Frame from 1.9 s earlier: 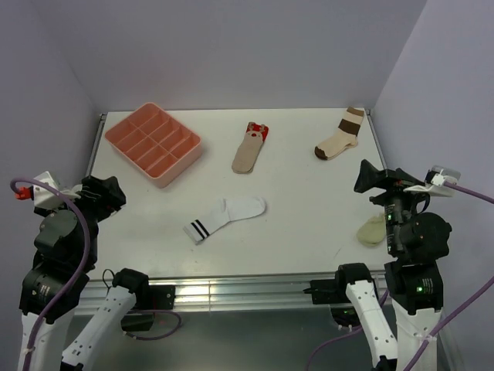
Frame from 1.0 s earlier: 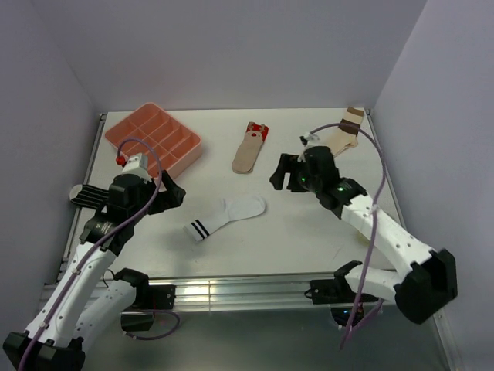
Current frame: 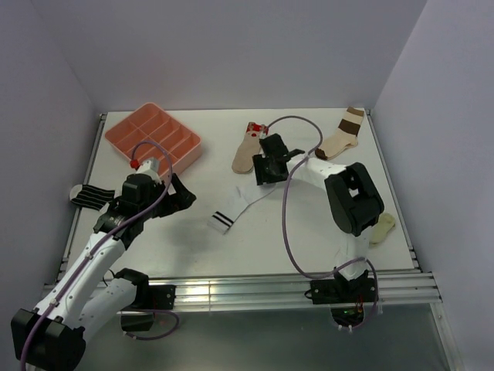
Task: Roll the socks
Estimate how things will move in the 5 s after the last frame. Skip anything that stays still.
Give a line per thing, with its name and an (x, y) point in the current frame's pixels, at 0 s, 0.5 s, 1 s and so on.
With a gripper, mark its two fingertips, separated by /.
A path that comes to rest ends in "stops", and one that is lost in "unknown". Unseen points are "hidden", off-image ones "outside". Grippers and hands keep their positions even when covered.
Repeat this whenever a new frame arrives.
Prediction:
robot's left gripper: (172, 204)/(194, 196) (172, 200)/(194, 193) (169, 199)/(191, 192) (167, 205)/(189, 197) (168, 209)/(189, 200) (170, 211)/(191, 202) (177, 210)/(195, 201) (183, 224)/(199, 215) (195, 225)/(205, 219) (207, 215)/(212, 212) (215, 211)/(215, 211)
robot's right gripper: (259, 183)/(272, 180) (240, 191)/(253, 184) (227, 225)/(237, 213) (229, 231)/(236, 220) (226, 227)/(233, 217) (227, 223)/(227, 223) (219, 225)/(219, 225) (218, 221)/(218, 221) (220, 222)/(220, 222) (221, 222)/(221, 222) (220, 219)/(225, 218)

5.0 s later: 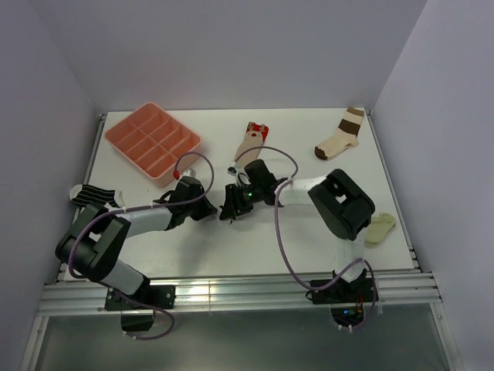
robot's left gripper: (215, 211)/(215, 210) (214, 211)/(214, 211) (214, 211)/(214, 211) (205, 217)/(212, 213) (196, 227)/(207, 221) (207, 219)/(215, 214) (215, 215)/(220, 212) (222, 211)/(225, 209) stops
robot's right gripper: (220, 218)/(226, 217) (221, 221)/(229, 216) (221, 223)/(228, 218) (225, 222)/(225, 222) (228, 222)/(228, 222) (229, 222)/(229, 222) (229, 221)/(230, 222) (232, 218)/(241, 216) (235, 215)/(238, 213) (235, 219)/(239, 216) (231, 219)/(236, 215)

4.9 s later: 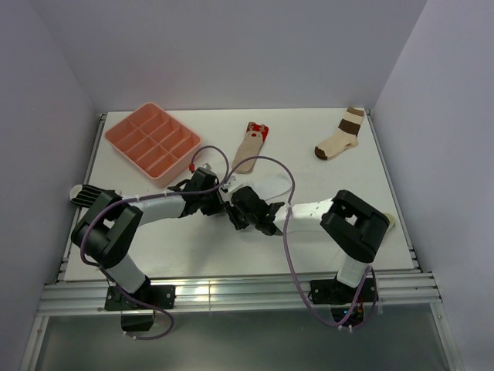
white sock with black stripes: (255, 194) (253, 195) (251, 199) (250, 201) (250, 201) (250, 201) (250, 201) (250, 201) (251, 202) stops
robot's left gripper: (223, 210)/(226, 209) (215, 212)/(223, 208) (199, 224)/(212, 215) (206, 222)/(218, 214) (217, 216)/(222, 213) (221, 213)/(224, 211) (221, 212)/(224, 211) (221, 212)/(224, 211) (212, 215)/(223, 210) (207, 222)/(218, 214) (213, 221)/(223, 213)
robot's right gripper: (231, 220)/(236, 216) (232, 216)/(232, 216) (229, 222)/(229, 222) (229, 226)/(229, 226) (228, 225)/(230, 225) (228, 221)/(237, 216) (231, 223)/(238, 217) (230, 225)/(235, 220) (231, 222)/(231, 222) (234, 225)/(234, 225) (230, 228)/(230, 228)

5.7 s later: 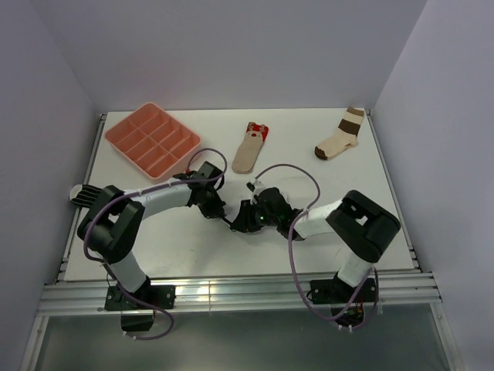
white sock with black stripes: (252, 206) (253, 207) (253, 207) (253, 209) (254, 212) stops
robot's left gripper: (223, 215)/(223, 215) (223, 216)/(223, 216) (223, 216)/(223, 216) (223, 216)/(223, 216) (212, 219)/(223, 213) (210, 220)/(221, 211) (212, 222)/(221, 215) (213, 225)/(221, 219) (218, 226)/(224, 221) (226, 219)/(226, 219) (225, 212)/(225, 212)
robot's right gripper: (231, 226)/(235, 225) (231, 232)/(241, 225) (226, 229)/(234, 222) (230, 227)/(230, 227) (230, 230)/(231, 230) (231, 233)/(231, 233) (230, 234)/(231, 234) (229, 234)/(230, 234) (229, 234)/(230, 234) (230, 232)/(231, 232) (233, 230)/(244, 226)

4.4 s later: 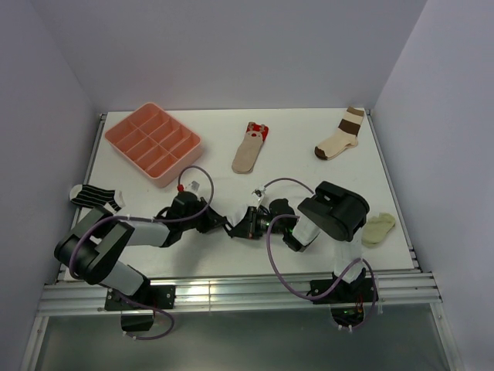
robot's left gripper: (226, 221)/(226, 221) (225, 212)/(225, 212) (226, 213)/(226, 213) (226, 213)/(226, 213) (224, 215)/(224, 215) (224, 216)/(224, 216) (224, 216)/(224, 216) (224, 216)/(224, 216) (224, 216)/(224, 216) (212, 223)/(225, 219) (210, 230)/(222, 223)
robot's right gripper: (229, 233)/(230, 233) (233, 228)/(242, 226) (234, 231)/(246, 225) (247, 217)/(256, 215) (249, 199)/(258, 199) (250, 204)/(259, 203) (234, 223)/(242, 221) (231, 226)/(239, 223) (231, 223)/(232, 223) (236, 224)/(236, 224) (237, 225)/(237, 225)

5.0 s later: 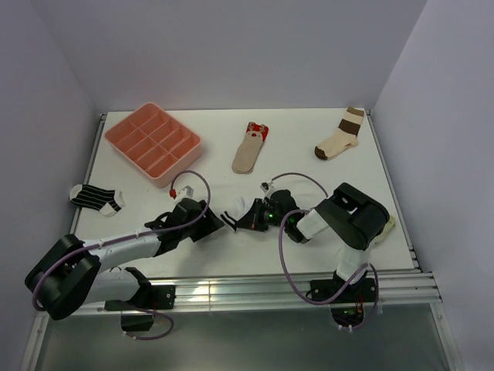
white sock with black stripes: (254, 212) (254, 212) (254, 212) (255, 212) (256, 211) (257, 211) (257, 211) (258, 214) (260, 217) stops
robot's left gripper: (210, 230)/(223, 223) (218, 222)/(225, 216) (223, 219)/(228, 215) (229, 213)/(229, 213) (229, 212)/(229, 212) (229, 212)/(229, 212) (229, 212)/(229, 212) (217, 219)/(233, 212) (211, 225)/(225, 216) (220, 225)/(232, 218) (228, 221)/(236, 216)
robot's right gripper: (237, 225)/(237, 225) (237, 225)/(237, 225) (237, 225)/(237, 225) (237, 224)/(237, 224) (236, 223)/(246, 221) (228, 226)/(238, 220) (233, 221)/(234, 221) (235, 226)/(235, 226) (239, 229)/(239, 229) stops

